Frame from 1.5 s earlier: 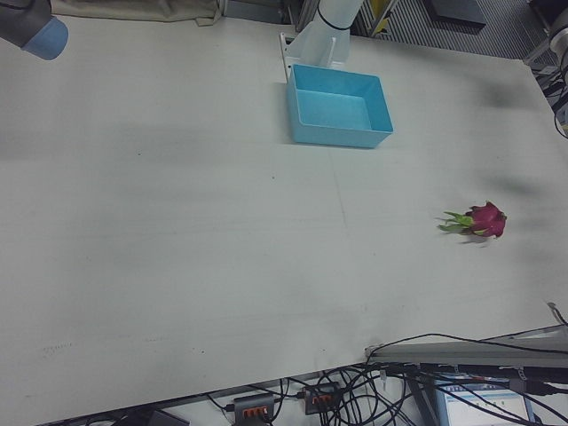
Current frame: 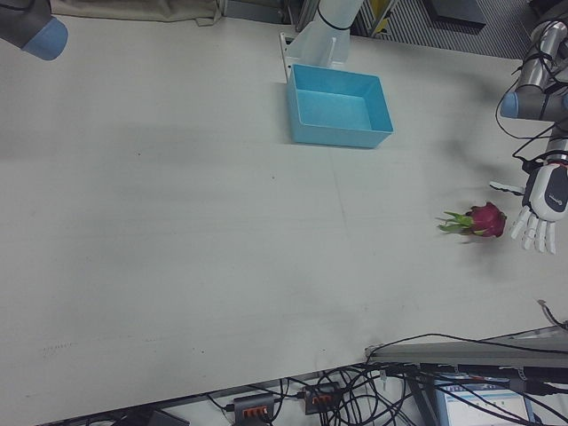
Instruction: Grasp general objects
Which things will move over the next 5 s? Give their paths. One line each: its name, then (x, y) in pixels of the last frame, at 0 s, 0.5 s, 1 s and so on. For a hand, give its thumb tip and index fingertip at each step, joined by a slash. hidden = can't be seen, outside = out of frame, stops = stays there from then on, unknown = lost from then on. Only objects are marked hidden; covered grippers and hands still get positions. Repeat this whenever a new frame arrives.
dragon fruit: (479, 220) (479, 220) (479, 220) (479, 219) (479, 213) (478, 207) (455, 182) (432, 153) (410, 122) (387, 92) (378, 86)
white robot hand: (491, 184)/(512, 237) (487, 188)/(505, 240) (484, 192)/(497, 243) (481, 194)/(491, 244) (480, 187)/(490, 235) (478, 181)/(489, 226) (465, 162)/(462, 204) (446, 136)/(434, 176) (424, 107)/(408, 146) (403, 77)/(381, 116) (395, 71)/(370, 109)

